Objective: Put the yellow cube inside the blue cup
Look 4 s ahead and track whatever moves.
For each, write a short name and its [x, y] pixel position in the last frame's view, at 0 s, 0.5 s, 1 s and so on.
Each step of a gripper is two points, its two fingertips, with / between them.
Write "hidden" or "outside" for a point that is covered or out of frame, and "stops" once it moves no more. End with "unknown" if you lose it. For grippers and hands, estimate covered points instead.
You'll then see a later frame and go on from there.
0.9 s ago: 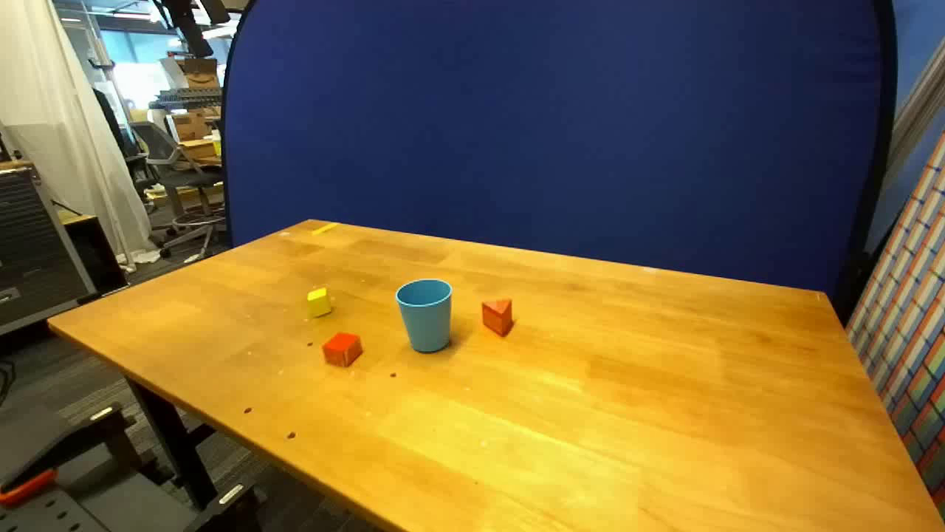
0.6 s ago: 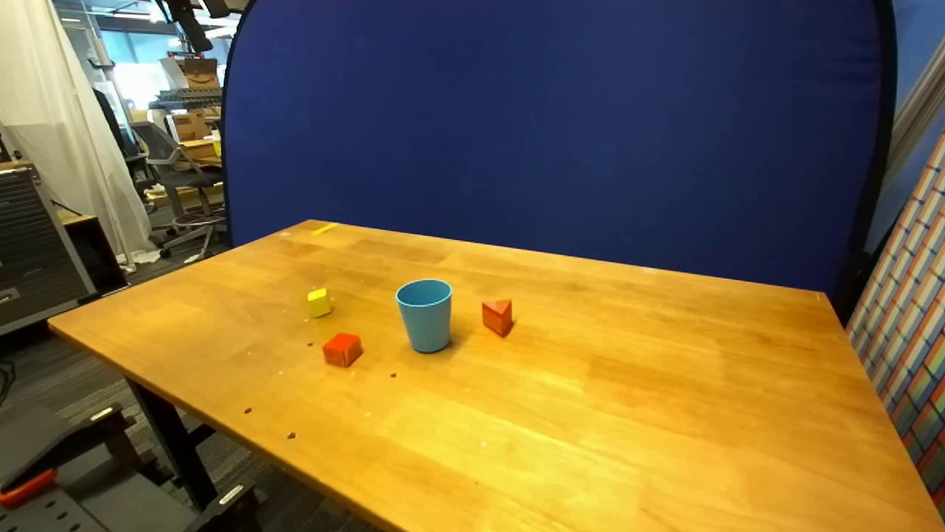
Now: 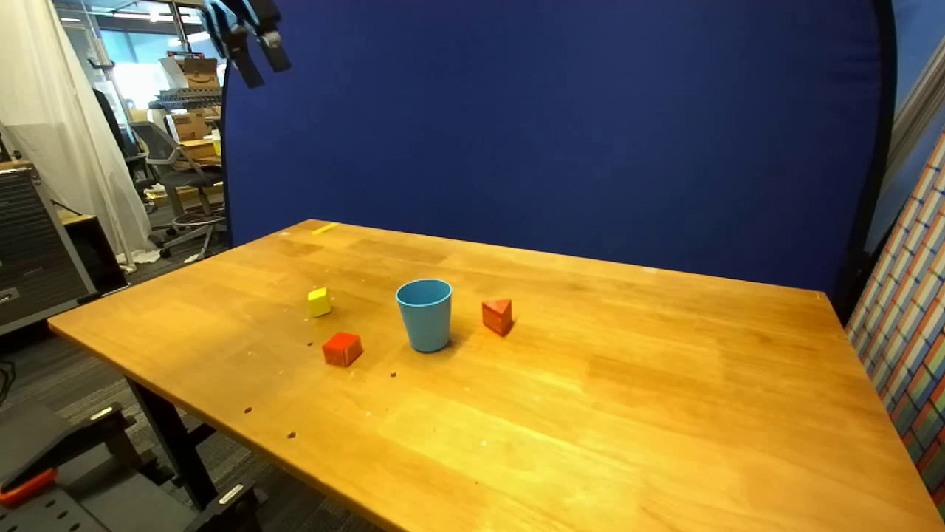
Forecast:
yellow cube: [319, 301] [319, 301] [319, 301] [319, 301] [319, 301] [324, 298] [347, 281] [371, 263] [385, 253]
gripper: [284, 67]/[259, 84] [353, 198]/[322, 186] [327, 257]/[304, 239] [315, 295]/[304, 276] [323, 313]/[317, 299] [326, 307]/[324, 300] [354, 259]/[353, 253] [373, 257]/[376, 250] [397, 269]/[401, 261]

